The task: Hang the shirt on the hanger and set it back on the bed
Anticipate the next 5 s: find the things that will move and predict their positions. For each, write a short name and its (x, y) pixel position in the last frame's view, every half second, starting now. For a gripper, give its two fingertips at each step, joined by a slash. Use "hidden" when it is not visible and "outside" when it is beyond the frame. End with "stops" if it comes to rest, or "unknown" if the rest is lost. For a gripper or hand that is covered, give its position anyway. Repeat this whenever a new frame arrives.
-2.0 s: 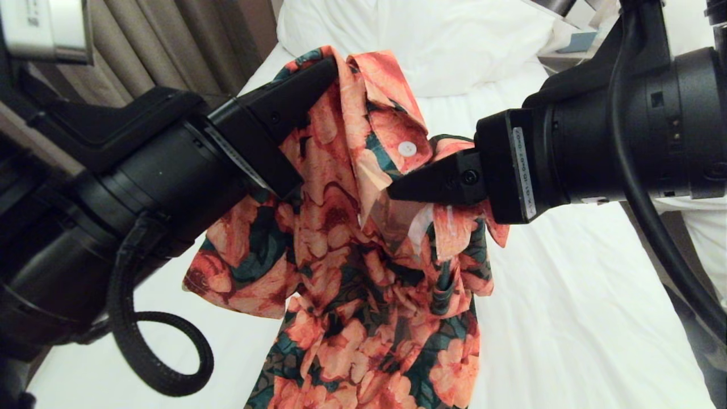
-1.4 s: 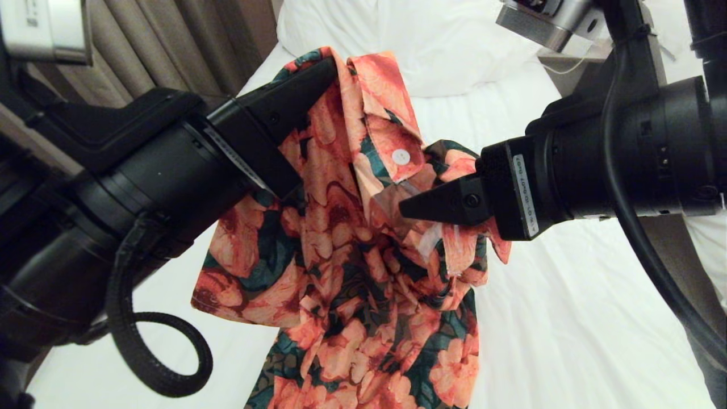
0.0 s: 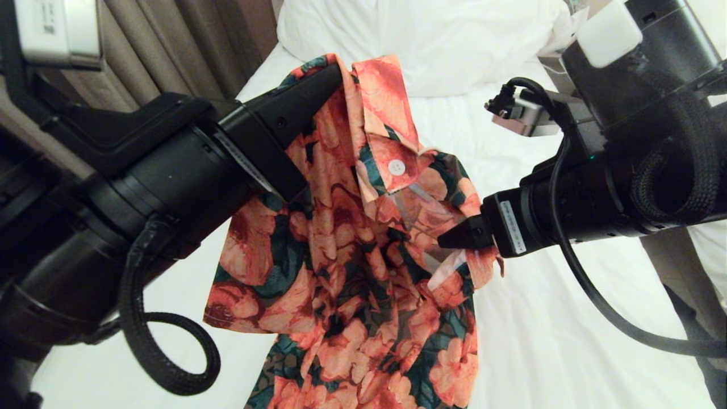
robot's right gripper: (439, 245)/(508, 225) (407, 242)/(471, 239) (387, 203)/(447, 217) (447, 201)/(508, 219) (442, 166)/(503, 199) (473, 193)/(509, 207) (472, 243)/(485, 245) (431, 247)/(483, 243) (401, 237)/(466, 232) (411, 225)/(450, 221) (438, 215)/(439, 215)

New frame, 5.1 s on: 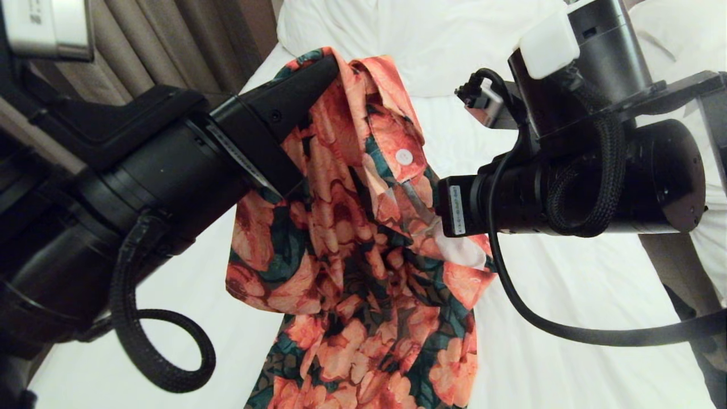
orange floral shirt: (352, 251) (351, 251) (349, 251) (350, 251) (351, 251) (355, 252) (363, 255) (369, 261) (376, 275) (382, 289) (392, 293)
thin cream wire hanger: (395, 260) (395, 260) (393, 258) (393, 255) (394, 252) (398, 245) (408, 228) (418, 215) (428, 213) (439, 210) (452, 207)
robot's left gripper: (336, 72)/(338, 72) (335, 70)/(337, 70) (338, 69)/(340, 69) (334, 68)/(336, 68) (334, 69)/(336, 69) (337, 74)/(339, 74) (342, 87)/(344, 87) (354, 143)/(356, 144) (367, 160)/(368, 161) (400, 205)/(402, 206) (393, 231)/(395, 232)
robot's right gripper: (440, 212)/(441, 212) (441, 213)/(442, 213) (417, 213)/(457, 207) (407, 214)/(461, 205) (441, 203)/(442, 202) (446, 187)/(447, 187) (456, 150)/(457, 150) (468, 128)/(470, 128) (467, 121)/(468, 121) (469, 115)/(470, 115) (490, 96)/(492, 95)

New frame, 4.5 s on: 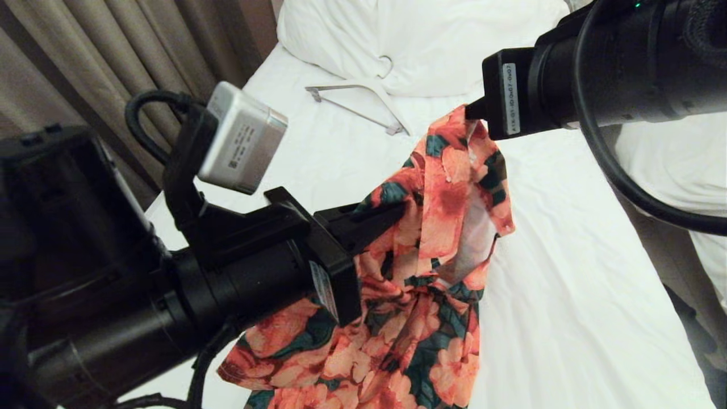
orange floral shirt: (383, 290) (393, 293) (401, 295) (400, 290) (405, 285) (421, 273) (452, 241) (471, 201) (475, 169) (479, 137) (479, 123)
thin cream wire hanger: (440, 210) (453, 207) (465, 203) (470, 199) (478, 193) (510, 165) (531, 129) (537, 93) (536, 64) (534, 34) (530, 21)
robot's left gripper: (400, 208)/(402, 210) (392, 232)/(394, 234) (377, 230)/(398, 252) (322, 169)/(362, 201) (255, 126)/(256, 127) (116, 192)/(117, 192) (48, 312)/(48, 312) (6, 356)/(7, 356) outside stops
robot's right gripper: (470, 113)/(472, 113) (491, 95)/(492, 95) (495, 91)/(497, 91) (505, 85)/(507, 84) (510, 83)/(512, 83) (560, 45)/(561, 45) outside outside outside outside outside

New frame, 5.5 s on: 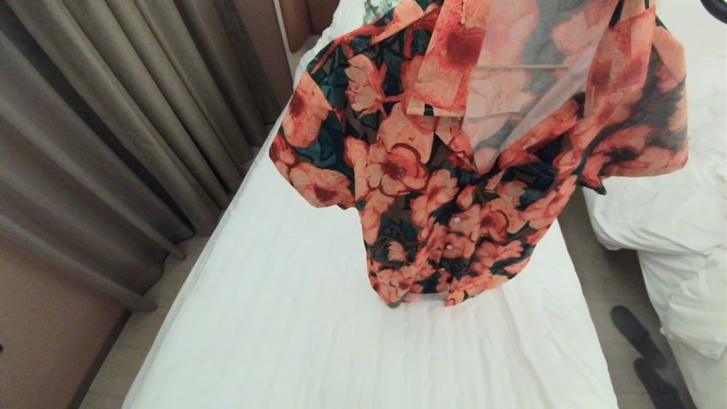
orange floral shirt: (476, 125) (474, 126) (473, 129) (473, 134) (468, 141) (456, 153) (449, 161) stops
thin cream wire hanger: (524, 23) (522, 24) (520, 28) (516, 35) (504, 48) (481, 69) (466, 83) (463, 86) (461, 88) stops
robot's left gripper: (2, 348)/(3, 348) (3, 349)/(4, 349) (5, 350)/(5, 351) outside (87, 166)/(88, 166) (315, 121)/(316, 121) (397, 121)/(398, 121) (375, 112)/(420, 115) (376, 100)/(441, 110) (381, 100)/(451, 116) (383, 88)/(428, 99)

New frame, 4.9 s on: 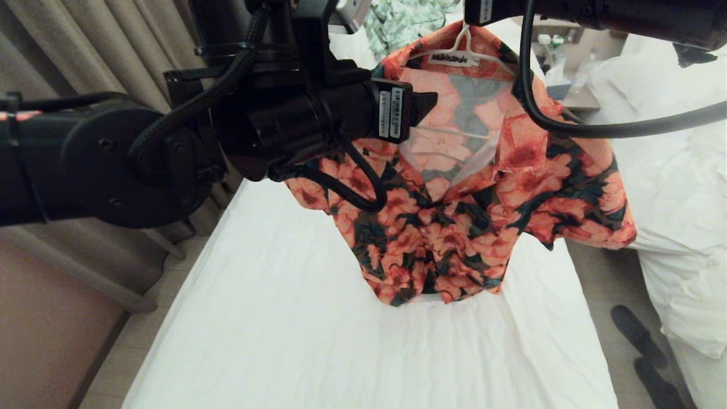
orange floral shirt: (452, 166) (444, 167) (435, 169) (413, 173) (392, 177) (410, 194) (429, 211) (438, 232) (428, 256) (426, 262) (426, 262)
thin cream wire hanger: (457, 87) (452, 89) (446, 92) (425, 98) (415, 120) (415, 130) (415, 139) (407, 152) (393, 178) (423, 240) (430, 262)
robot's left gripper: (378, 89)/(436, 102) (397, 89)/(398, 89) (316, 71)/(317, 71) (270, 111)/(271, 111) (266, 120)/(267, 120) (250, 131)/(280, 132) (227, 140)/(271, 140) (225, 139)/(226, 139) (223, 142)/(224, 142) (220, 137)/(221, 137) (211, 128)/(212, 128)
robot's right gripper: outside outside outside (479, 2)/(481, 2) (475, 26)/(476, 26) (466, 49)/(467, 48) (455, 72)/(456, 72) (437, 106)/(438, 105) (424, 133)/(425, 133) (441, 202)/(442, 202) (432, 223)/(459, 222)

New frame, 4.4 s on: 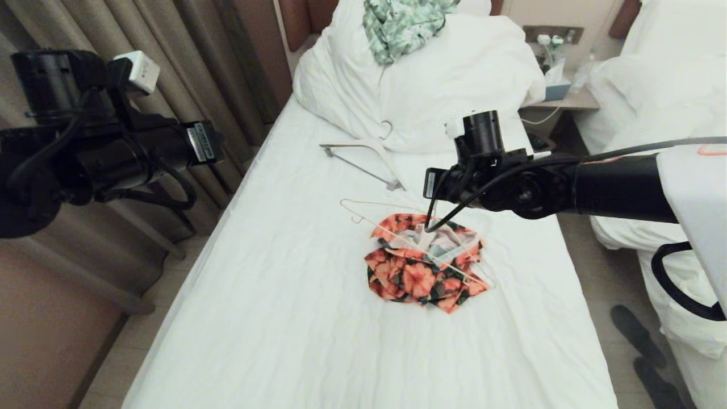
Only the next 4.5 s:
thin cream wire hanger: (421, 235) (429, 258) (436, 280) (438, 286) stops
robot's left gripper: (222, 140)/(223, 140) (212, 129)/(213, 129) (207, 138)/(207, 138) (147, 156)/(148, 156) outside outside outside outside stops
robot's right gripper: (437, 187)/(438, 187) (431, 219)/(454, 219) (467, 248)/(476, 247) (553, 294)/(554, 294) (721, 313)/(723, 314) outside outside outside outside outside

